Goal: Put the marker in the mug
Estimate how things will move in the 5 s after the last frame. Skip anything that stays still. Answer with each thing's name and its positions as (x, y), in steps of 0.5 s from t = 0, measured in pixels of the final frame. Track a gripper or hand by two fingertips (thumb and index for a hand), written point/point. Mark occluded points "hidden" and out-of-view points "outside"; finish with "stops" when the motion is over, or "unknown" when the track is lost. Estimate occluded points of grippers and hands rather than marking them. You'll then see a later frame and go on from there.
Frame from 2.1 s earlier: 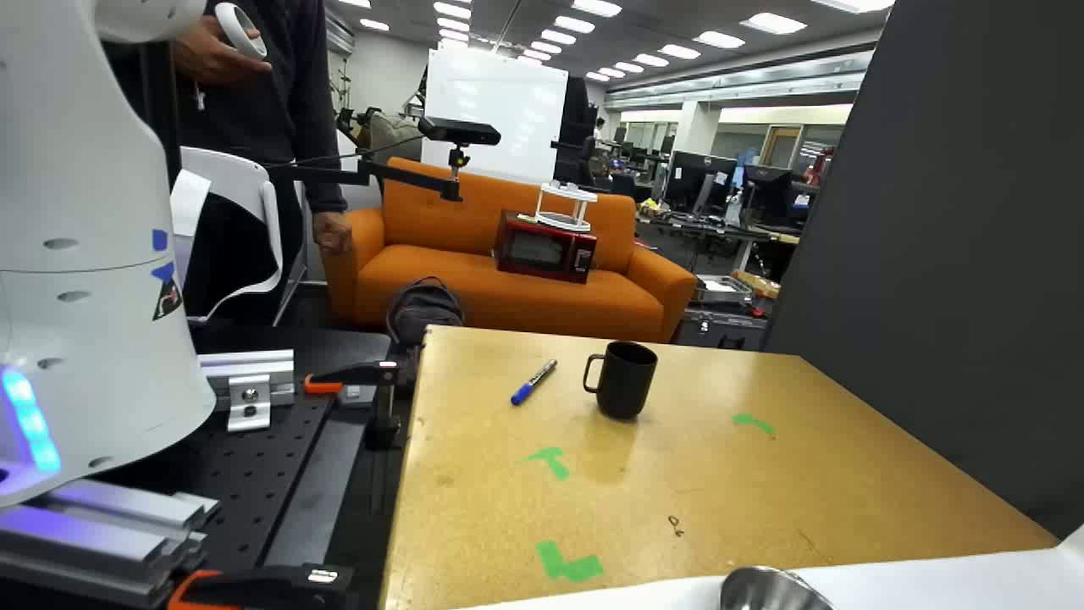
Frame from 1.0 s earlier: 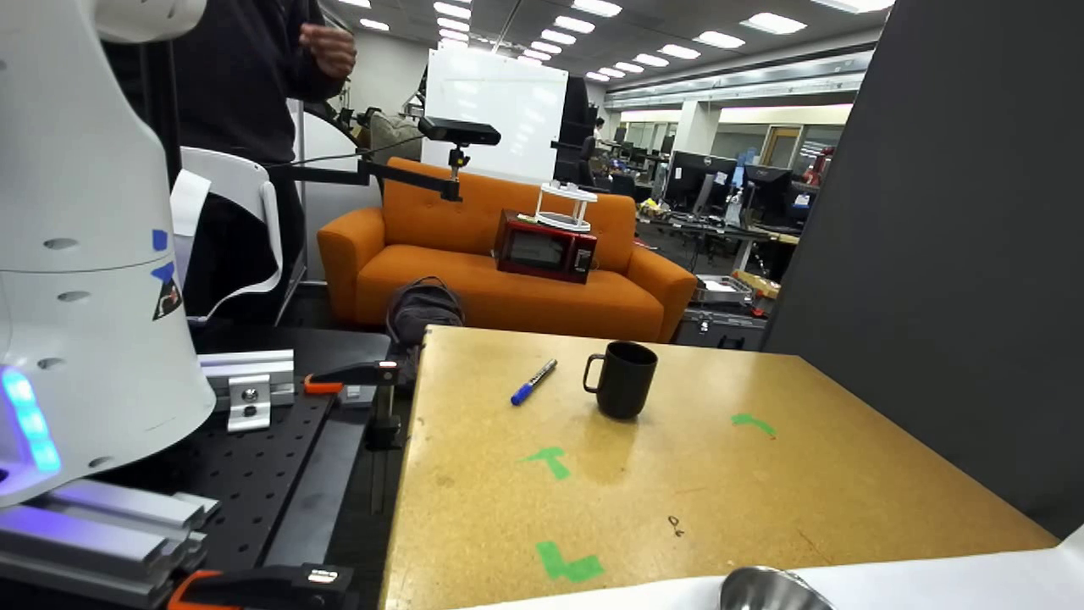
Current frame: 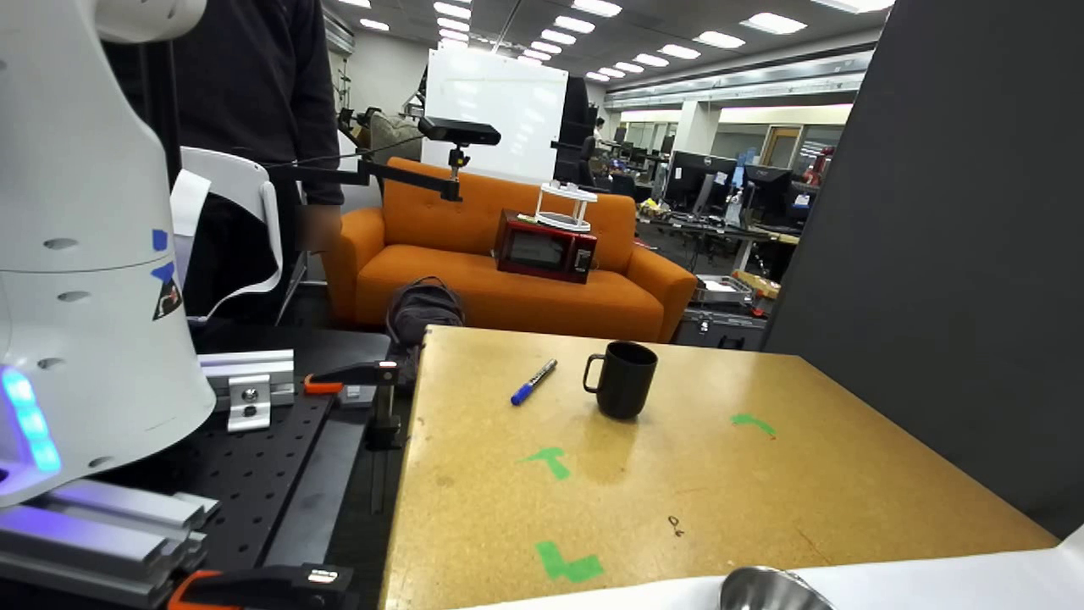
gripper: outside outside outside (576, 118)/(606, 97) (540, 211)/(587, 194) (519, 255)/(560, 238) (532, 267)/(544, 239) (531, 269)/(542, 240) (535, 329)/(531, 296) (495, 373)/(468, 342) (551, 384)/(498, 365)

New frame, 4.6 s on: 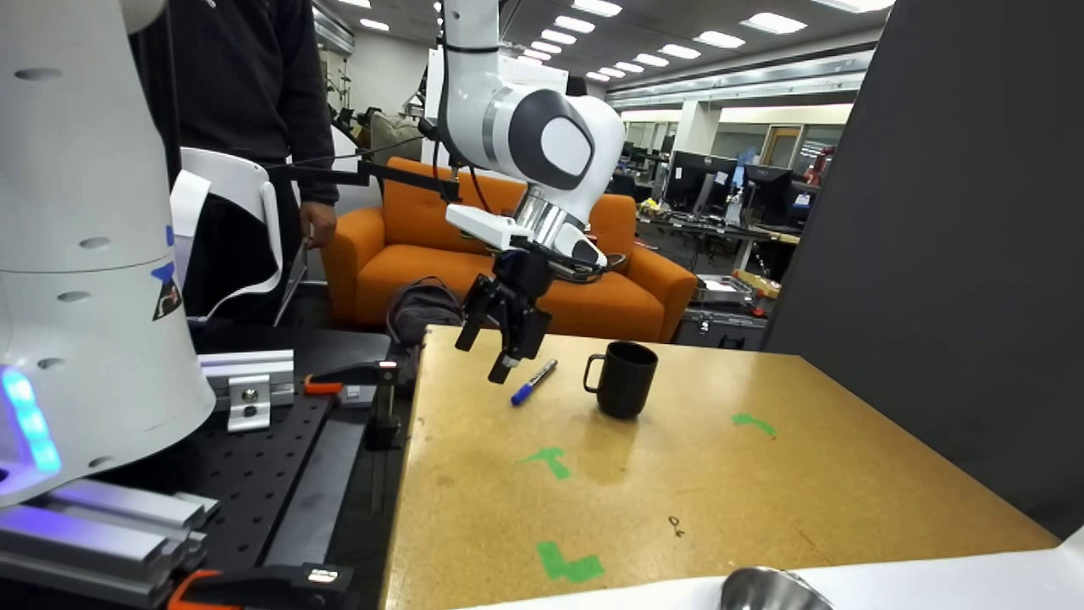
human hand on the right: (307, 239)/(308, 247) (305, 240)/(306, 248) (304, 240)/(304, 249) (301, 240)/(301, 249) (295, 239)/(295, 247) (292, 235)/(292, 244) (285, 234)/(285, 244) (277, 234)/(279, 244) (271, 236)/(273, 246) stops
gripper: (498, 380)/(465, 350) (557, 385)/(503, 366) (558, 385)/(502, 367) (557, 380)/(497, 365) (561, 408)/(501, 394) (582, 448)/(527, 438) (582, 447)/(527, 438) (588, 423)/(533, 418) (560, 406)/(500, 403) (566, 397)/(507, 395) (553, 401)/(495, 392)

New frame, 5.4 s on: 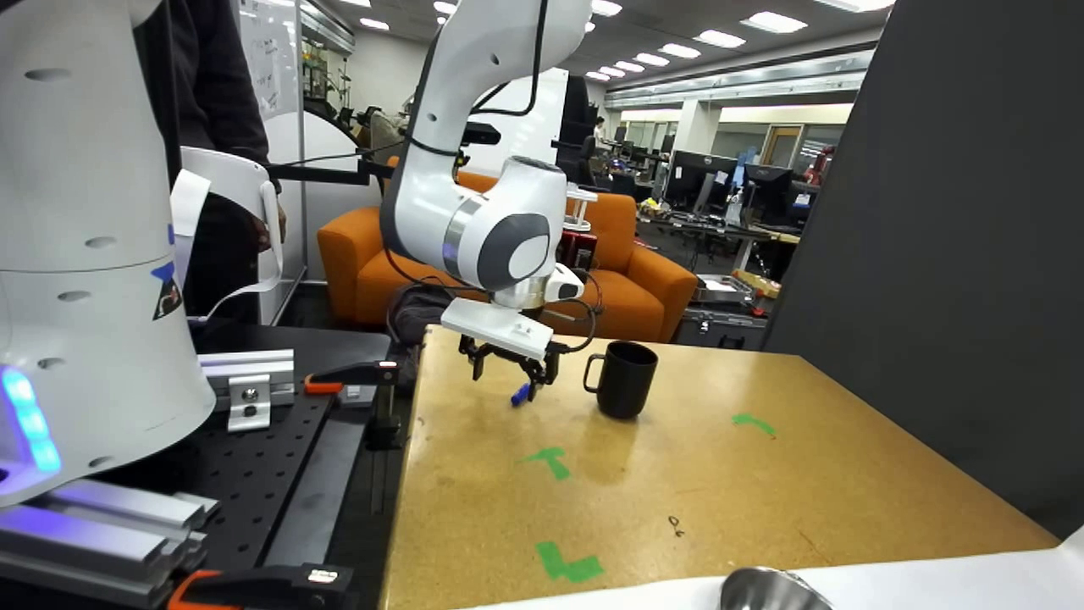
blue-capped marker: (534, 383) (534, 383) (534, 383) (534, 383) (539, 385) (552, 382) (552, 341) (581, 277) (599, 248) (612, 307) (627, 334)
human hand on the right: (268, 236)/(269, 246) (271, 236)/(273, 246) (274, 237)/(276, 247) (273, 236)/(274, 246) (274, 236)/(275, 246) (280, 239)/(281, 249) (286, 246)/(285, 256) stops
gripper: (530, 393)/(479, 376) (561, 375)/(514, 360) (557, 382)/(511, 370) (554, 399)/(515, 386) (540, 397)/(525, 391) (555, 390)/(545, 387) (552, 349)/(542, 346) (582, 281)/(570, 281) (603, 237)/(591, 240) (610, 299)/(598, 301) (628, 326)/(615, 327)

